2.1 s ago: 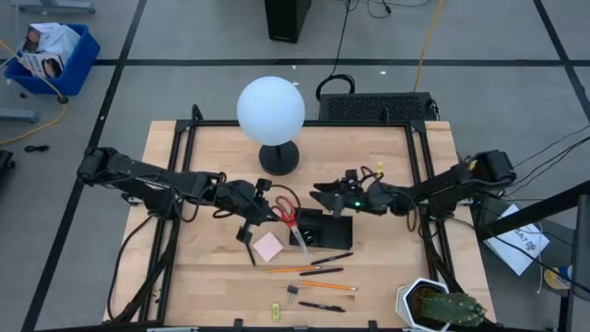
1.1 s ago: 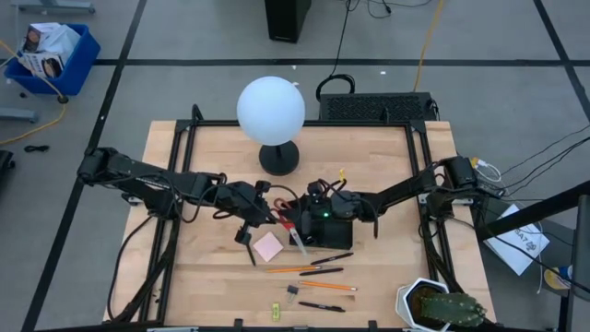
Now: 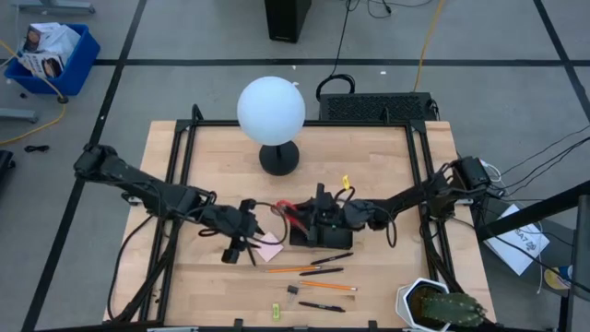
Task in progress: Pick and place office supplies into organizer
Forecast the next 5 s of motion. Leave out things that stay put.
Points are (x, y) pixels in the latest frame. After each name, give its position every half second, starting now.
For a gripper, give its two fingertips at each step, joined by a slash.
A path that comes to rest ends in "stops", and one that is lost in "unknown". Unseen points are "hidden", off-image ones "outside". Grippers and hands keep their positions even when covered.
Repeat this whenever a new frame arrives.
robot's right gripper: (285, 207)/(285, 206) (287, 196)/(287, 195) (283, 199)/(283, 198) (289, 207)/(290, 205) (289, 208)/(291, 203) (290, 223)/(293, 215) (294, 249)/(295, 241) (312, 276)/(312, 269) (328, 282)/(328, 275) (335, 275)/(336, 267) (334, 273)/(334, 268)

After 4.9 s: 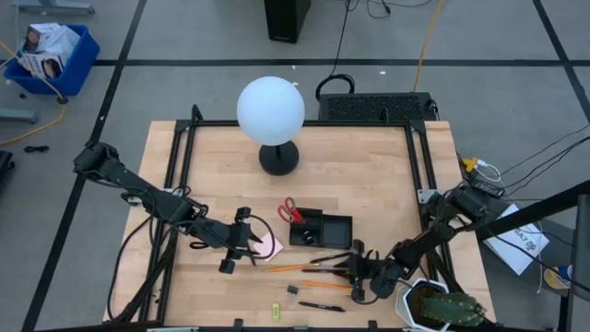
black pen: (324, 270) (323, 270) (323, 273) (316, 271) (313, 271) (309, 255) (301, 247) (296, 243) (295, 243) (293, 239) (289, 222)
robot's left gripper: (262, 243)/(260, 253) (263, 243)/(260, 253) (263, 243)/(260, 253) (264, 242)/(261, 252) (269, 243)/(266, 254) (281, 238)/(279, 250) (287, 236)/(285, 248) (287, 238)/(285, 246) (287, 239)/(286, 242) (287, 235)/(286, 238) (286, 217)/(287, 220)
robot's right gripper: (335, 273)/(335, 267) (335, 271)/(335, 269) (329, 275)/(329, 273) (322, 272)/(322, 270) (320, 273)/(320, 271) (314, 257)/(314, 255) (307, 249)/(307, 247) (301, 245)/(301, 243) (300, 245)/(300, 243) (306, 253)/(308, 241) (316, 250)/(320, 239)

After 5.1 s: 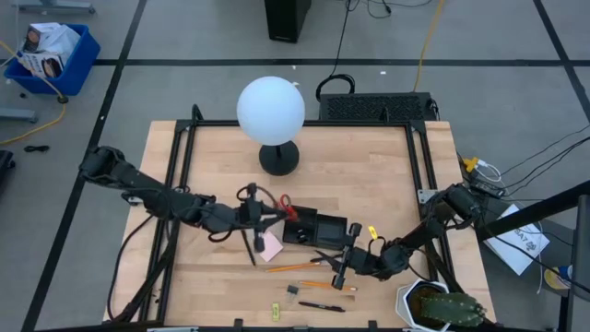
black marker pen: (331, 257) (331, 257) (331, 257) (331, 257) (331, 257) (331, 257) (331, 258) (332, 259) (332, 258) (328, 262) (312, 259)
robot's left gripper: (286, 211)/(287, 214) (285, 205)/(286, 208) (286, 207)/(286, 216) (286, 213)/(285, 225) (284, 224)/(283, 234) (283, 228)/(282, 238) (283, 229)/(282, 238) (283, 229)/(282, 238) (283, 229)/(282, 238) (282, 229)/(281, 238) (288, 230)/(286, 241)
robot's right gripper: (316, 249)/(320, 238) (316, 249)/(319, 239) (315, 250)/(319, 240) (322, 255)/(326, 245) (336, 253)/(338, 244) (349, 247)/(350, 239) (350, 253)/(350, 246) (343, 262)/(343, 255) (345, 262)/(345, 260) (341, 269)/(341, 268) (326, 265)/(326, 263)

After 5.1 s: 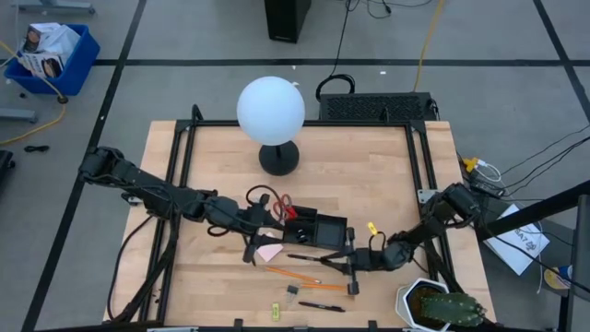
black marker pen: (309, 258) (302, 250) (296, 243) (295, 242) (294, 234) (291, 220) (288, 211) (290, 214) stops
robot's left gripper: (288, 231)/(286, 242) (286, 238)/(283, 249) (287, 238)/(284, 249) (287, 238)/(287, 241) (286, 237)/(286, 239) (287, 208)/(287, 210) (286, 208)/(286, 210) (287, 212)/(287, 216) (287, 211)/(287, 222) (285, 222)/(284, 232) (284, 223)/(283, 233)
robot's right gripper: (321, 262)/(321, 260) (311, 252)/(311, 250) (307, 244)/(307, 242) (307, 243)/(307, 240) (316, 249)/(318, 237) (322, 250)/(325, 238) (322, 250)/(324, 238) (321, 250)/(324, 238) (319, 256)/(321, 245) (312, 272)/(312, 262) (309, 285)/(310, 275)

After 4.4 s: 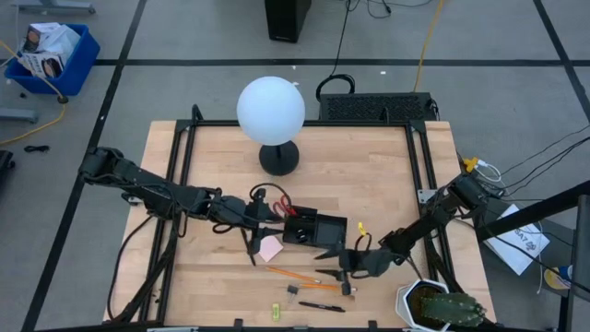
orange pencil: (293, 275) (293, 275) (293, 275) (293, 275) (293, 278) (291, 276) (291, 270) (287, 262) stops
robot's right gripper: (315, 270)/(314, 259) (310, 284)/(310, 274) (307, 284)/(307, 274) (306, 282)/(306, 275) (304, 280)/(304, 276) (302, 279)/(302, 277) (303, 277)/(303, 275) (301, 281)/(300, 277) (312, 293)/(311, 285) (317, 289)/(317, 283) (320, 282)/(320, 281)

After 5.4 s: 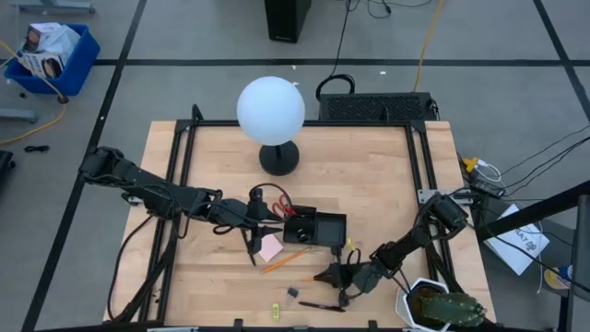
black click pen: (322, 306) (322, 306) (322, 306) (321, 308) (318, 308) (318, 308) (318, 307) (317, 305) (316, 299) (316, 283) (316, 269)
orange pencil: (328, 278) (328, 298) (328, 299) (327, 300) (327, 299) (329, 273) (330, 253) stops
black binder clip: (292, 293) (291, 295) (291, 295) (291, 295) (291, 295) (291, 295) (291, 295) (291, 295) (290, 293) (285, 282) (280, 274)
robot's right gripper: (313, 278)/(313, 278) (310, 280)/(310, 280) (321, 303)/(319, 297) (324, 308)/(321, 296) (322, 298)/(321, 287) (314, 295)/(313, 286) (313, 317)/(311, 307) (319, 311)/(317, 302) (318, 287)/(318, 286) (313, 273)/(313, 272) (309, 269)/(310, 268)

